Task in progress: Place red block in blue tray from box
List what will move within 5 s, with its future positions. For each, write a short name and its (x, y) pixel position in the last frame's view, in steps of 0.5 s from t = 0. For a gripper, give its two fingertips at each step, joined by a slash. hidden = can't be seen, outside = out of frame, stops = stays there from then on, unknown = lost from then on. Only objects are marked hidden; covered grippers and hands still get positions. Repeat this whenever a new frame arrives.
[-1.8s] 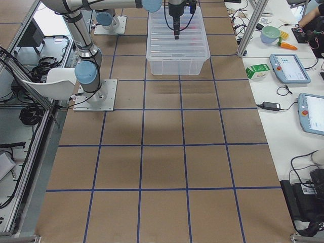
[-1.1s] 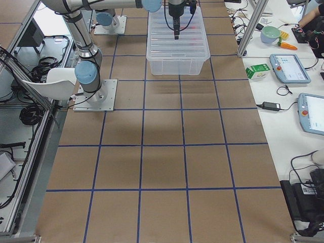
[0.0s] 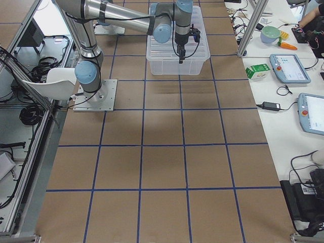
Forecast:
clear plastic box lid: (178, 31) (178, 31) (178, 33) (178, 36) (178, 39) (179, 43) (178, 46) (178, 48) (178, 51) (177, 52) (177, 54)
robot's left gripper: outside outside outside outside outside outside outside outside outside outside/(173, 1) (174, 7)/(174, 12)
robot's right gripper: (179, 53)/(181, 63) (178, 56)/(180, 66) (178, 58)/(180, 68) (179, 62)/(182, 72) (180, 69)/(183, 79) (179, 72)/(183, 82) (179, 75)/(183, 85) (178, 79)/(183, 88) (178, 82)/(183, 91) (177, 84)/(181, 93) (177, 85)/(181, 94)

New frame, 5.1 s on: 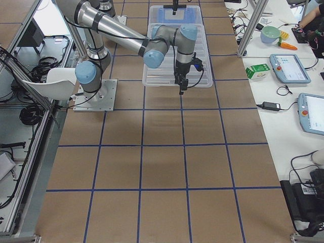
robot's left gripper: (174, 10)/(174, 14) (174, 17)/(174, 22) (173, 24)/(173, 29) (172, 27)/(172, 32) (172, 30)/(173, 35) (172, 32)/(172, 36) (172, 33)/(173, 35) (178, 26)/(178, 28) (180, 10)/(181, 13) outside outside
robot's right gripper: (177, 85)/(181, 95) (176, 85)/(181, 94) (178, 76)/(182, 86) (174, 57)/(177, 67) (173, 46)/(174, 56) (174, 32)/(173, 43) (173, 31)/(172, 41) stops

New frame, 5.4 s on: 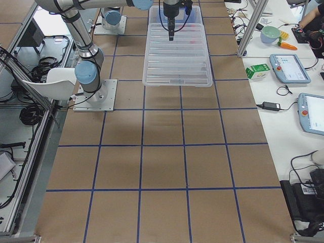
clear plastic box lid: (177, 54) (177, 54) (177, 54) (177, 54) (177, 54) (177, 54) (177, 54) (177, 52) (177, 46) (178, 40) (178, 35)
robot's left gripper: (175, 2)/(175, 4) (173, 9)/(173, 11) (173, 12)/(174, 14) (173, 14)/(173, 15) (174, 10)/(174, 14) outside/(179, 2) outside outside outside outside outside
robot's right gripper: (171, 30)/(171, 40) (171, 30)/(171, 40) (171, 32)/(172, 42) (172, 43)/(174, 54) (169, 64)/(173, 76) (175, 85)/(178, 98) (174, 92)/(174, 106) (175, 88)/(175, 100) (176, 80)/(177, 92) (178, 69)/(180, 80) (179, 64)/(181, 74)

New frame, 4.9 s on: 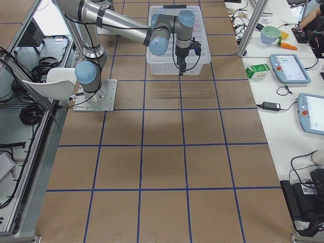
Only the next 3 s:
robot's right gripper: (179, 65)/(181, 75) (179, 61)/(181, 71) (184, 55)/(187, 65) (178, 37)/(180, 48) (174, 29)/(175, 40) stops

